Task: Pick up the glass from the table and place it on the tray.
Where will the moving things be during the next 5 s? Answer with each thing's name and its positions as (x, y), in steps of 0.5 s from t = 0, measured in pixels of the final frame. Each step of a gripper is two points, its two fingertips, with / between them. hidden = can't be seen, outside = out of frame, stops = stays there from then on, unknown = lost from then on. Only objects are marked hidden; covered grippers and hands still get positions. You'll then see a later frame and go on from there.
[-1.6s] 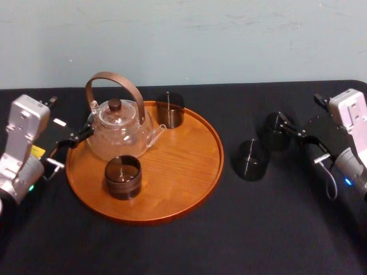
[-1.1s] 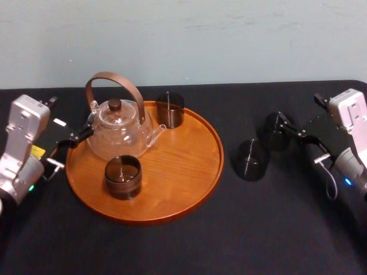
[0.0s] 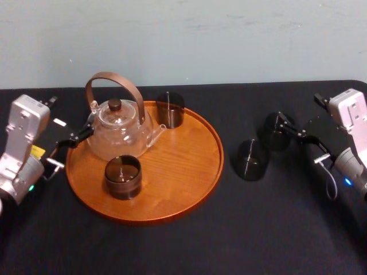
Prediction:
robot's right gripper: (283, 111)/(316, 94) (277, 118)/(309, 100) (260, 135)/(291, 115) (251, 154)/(280, 134) (254, 161)/(282, 143) (255, 169)/(282, 152) (251, 162)/(278, 145) (246, 157)/(272, 141) (240, 159)/(266, 143) (237, 160)/(262, 144) (237, 159)/(261, 143)

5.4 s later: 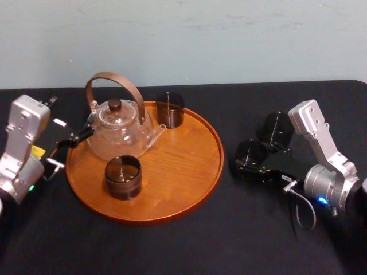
dark tinted glass: (251, 160) (248, 156) (229, 149) (200, 148) (177, 157) (174, 170) (172, 173) (170, 176) stops
robot's right gripper: (238, 159)/(260, 144) (236, 156)/(259, 141) (222, 147)/(245, 129) (188, 151)/(209, 130) (162, 160)/(183, 138) (159, 172)/(180, 150) (157, 177)/(177, 155) (155, 179)/(175, 158) (155, 181)/(175, 159) (155, 183)/(177, 159) (160, 173)/(182, 147)

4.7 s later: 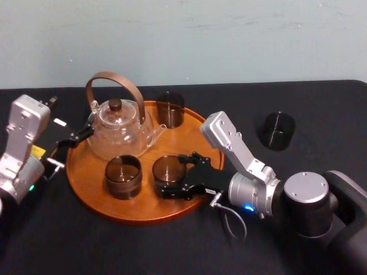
robot's right gripper: (156, 180)/(178, 156) (162, 170)/(185, 144) (178, 164)/(202, 139) (217, 158)/(243, 136) (257, 151)/(284, 135) (284, 141)/(313, 127) (294, 128)/(322, 117) (285, 124)/(313, 113) (281, 120)/(307, 109) (270, 117)/(296, 106) (266, 120)/(291, 110)

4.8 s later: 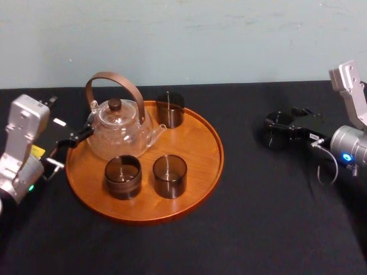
dark tinted glass: (278, 131) (278, 131) (277, 131) (277, 131) (276, 131) (276, 130) (260, 128) (240, 125) (218, 127) (208, 126) (204, 129)
robot's right gripper: (267, 118)/(292, 108) (264, 123)/(288, 113) (262, 127)/(286, 116) (263, 129)/(287, 119) (264, 128)/(286, 119) (264, 128)/(286, 119) (258, 121)/(280, 110) (230, 125)/(252, 111) (204, 127)/(225, 112) (194, 127)/(213, 111) (188, 129)/(208, 113)

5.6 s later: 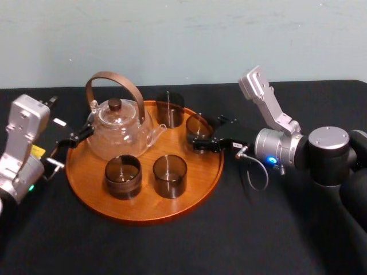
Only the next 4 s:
robot's right gripper: (188, 133)/(207, 118) (188, 134)/(207, 118) (188, 134)/(209, 117) (194, 126)/(216, 109) (213, 118)/(236, 100) (244, 124)/(267, 107) (267, 126)/(293, 111) stops

